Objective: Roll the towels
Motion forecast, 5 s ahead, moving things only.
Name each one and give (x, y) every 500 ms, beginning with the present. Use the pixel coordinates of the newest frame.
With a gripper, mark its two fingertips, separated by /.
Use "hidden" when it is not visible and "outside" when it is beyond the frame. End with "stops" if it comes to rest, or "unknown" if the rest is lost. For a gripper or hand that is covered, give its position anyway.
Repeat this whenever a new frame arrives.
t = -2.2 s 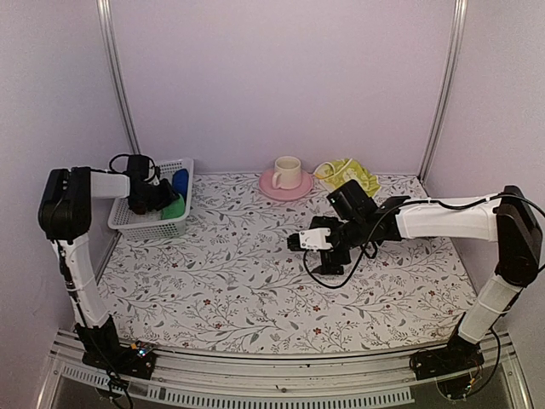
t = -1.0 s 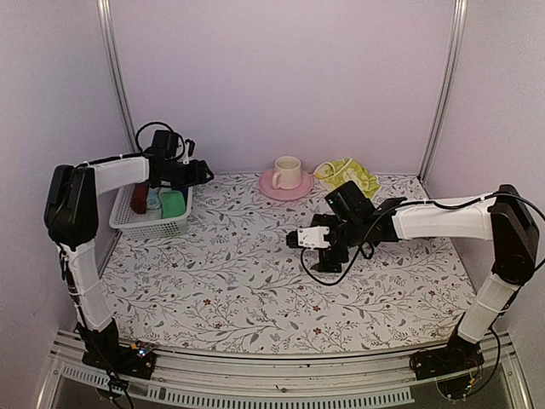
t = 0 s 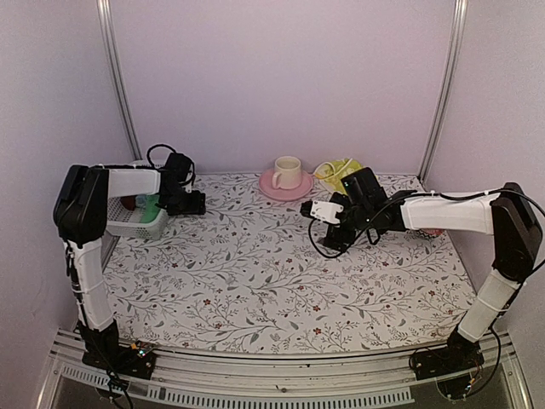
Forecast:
yellow-green patterned towel: (347, 178) (347, 178) (347, 178) (347, 178) (347, 178) (347, 178) (329, 184) (323, 205) (334, 214) (359, 204) (372, 188)
robot's left gripper: (183, 212)/(203, 211) (186, 197)/(213, 196) (222, 226)/(252, 235) (226, 235)/(255, 247) (225, 227)/(256, 237) (225, 226)/(256, 236) (226, 227)/(256, 237) (224, 221)/(253, 234) (247, 230)/(273, 250) (320, 233)/(346, 255) (341, 238)/(365, 259)
robot's right gripper: (321, 241)/(329, 209) (345, 198)/(363, 173) (354, 188)/(372, 170) (356, 210)/(369, 196) (358, 212)/(367, 204) (361, 208)/(361, 208) (348, 171)/(348, 171) (337, 149)/(337, 149) (354, 159)/(354, 159) (391, 141)/(392, 141) (417, 138)/(417, 138)

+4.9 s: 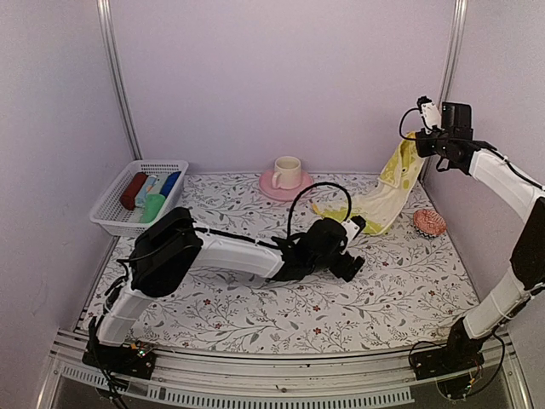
yellow-green patterned towel: (386, 195) (334, 167) (308, 158) (330, 185) (350, 199) (353, 200) (349, 203) (346, 204) (343, 205) (317, 226) (301, 236)
robot's left gripper: (338, 239)/(362, 261) (303, 238)/(329, 260) (241, 219)/(276, 234) (247, 225)/(280, 240) (257, 211)/(286, 226) (275, 221)/(301, 230) (273, 213)/(297, 213) (284, 207)/(303, 203) (290, 212)/(290, 212) (257, 213)/(257, 213) (251, 204)/(251, 204)
robot's right gripper: (421, 135)/(421, 135) (358, 117)/(358, 117) (342, 51)/(342, 51) (385, 171)/(385, 171) (391, 158)/(391, 158) (393, 167)/(393, 167) (390, 169)/(391, 169) (389, 169)/(389, 169) (386, 171)/(386, 171) (372, 179)/(372, 179) (368, 210)/(369, 210)

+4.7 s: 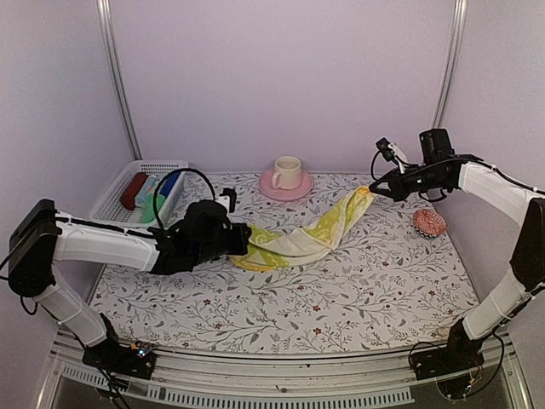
yellow-green patterned towel: (304, 237) (300, 236) (302, 236) (304, 236) (304, 236) (304, 236) (304, 236) (304, 236) (303, 235) (292, 239) (282, 243)
robot's left gripper: (248, 230)/(248, 230) (249, 202)/(254, 202) (229, 205)/(259, 206) (241, 249)/(266, 268) (247, 248)/(263, 272) (244, 256)/(254, 273) (247, 255)/(253, 264) (250, 259)/(250, 259) (216, 241)/(216, 241) (193, 244)/(193, 244) (191, 243)/(191, 243)
robot's right gripper: (371, 188)/(371, 188) (372, 210)/(372, 210) (377, 215)/(377, 215) (375, 216)/(383, 214) (377, 209)/(390, 205) (381, 202)/(394, 199) (380, 202)/(393, 198) (380, 201)/(393, 198) (378, 195)/(386, 189) (358, 274)/(355, 250) (358, 267)/(353, 245)

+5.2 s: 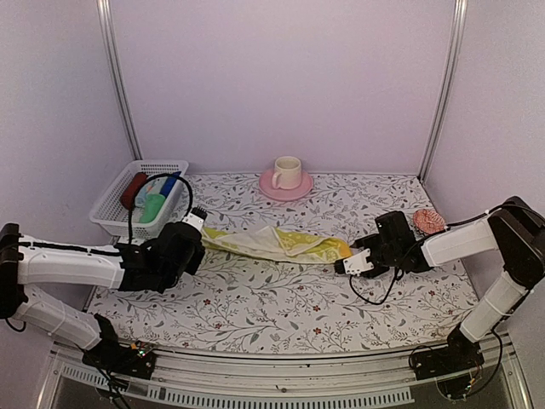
yellow-green patterned towel: (278, 245) (277, 245) (275, 245) (272, 250) (269, 260) (269, 263) (270, 264) (270, 264) (271, 265) (273, 265) (280, 266)
robot's left gripper: (190, 240)/(190, 240) (190, 240)/(190, 240) (189, 239)/(189, 239) (191, 230)/(191, 230) (190, 232)/(190, 232) (194, 239)/(194, 239) (195, 240)/(195, 240) (197, 239)/(197, 239) (197, 239)/(197, 239) (201, 242)/(201, 242) (227, 256)/(238, 270)
robot's right gripper: (357, 265)/(353, 246) (350, 257)/(349, 250) (349, 252)/(349, 252) (350, 225)/(350, 225) (342, 244)/(342, 244) (330, 264)/(327, 251) (334, 254)/(331, 234) (317, 249)/(313, 233) (310, 254)/(308, 244) (312, 252)/(312, 251) (328, 242)/(328, 241)

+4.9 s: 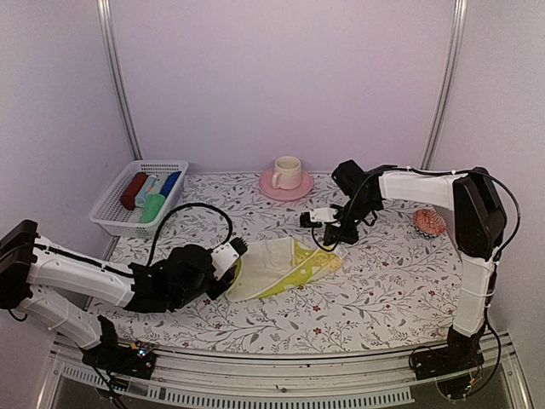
yellow-green patterned towel: (279, 267) (286, 264) (293, 262) (296, 261) (296, 261) (296, 261) (296, 260) (301, 264) (300, 267) (297, 270) (294, 269)
robot's left gripper: (225, 255)/(235, 267) (212, 238)/(238, 264) (250, 212)/(275, 233) (269, 238)/(279, 251) (271, 258)/(278, 265) (274, 262)/(278, 268) (271, 257)/(271, 257) (277, 268)/(277, 268) (267, 295)/(269, 301) (260, 298)/(269, 327) (261, 311)/(265, 337)
robot's right gripper: (326, 243)/(326, 243) (338, 242)/(338, 241) (376, 232)/(375, 232) (376, 235)/(376, 235) (374, 235)/(374, 235) (374, 236)/(374, 235) (374, 239)/(374, 238) (376, 231)/(376, 231) stops

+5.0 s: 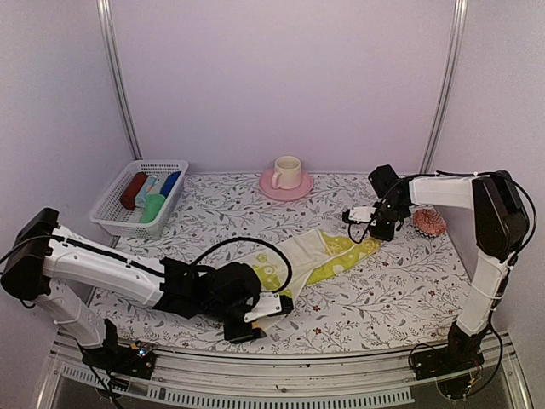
yellow-green patterned towel: (294, 269) (293, 269) (292, 268) (292, 268) (294, 266) (302, 261) (304, 252) (304, 224) (289, 227) (280, 232) (284, 235)
robot's left gripper: (261, 312)/(264, 336) (251, 324)/(252, 340) (257, 326)/(257, 338) (262, 327)/(262, 339) (261, 329)/(261, 329) (260, 286)/(260, 286) (247, 254)/(247, 254) (229, 200)/(229, 200) (194, 164)/(194, 164) (205, 191)/(205, 191) (191, 193)/(191, 193)
robot's right gripper: (374, 234)/(374, 234) (373, 233)/(373, 232) (373, 233)/(373, 232) (373, 233)/(373, 232) (372, 233)/(372, 233) (369, 230)/(369, 229) (373, 206)/(373, 206) (384, 171)/(385, 171) (384, 174)/(384, 173) (375, 219)/(376, 218) (383, 206)/(383, 206)

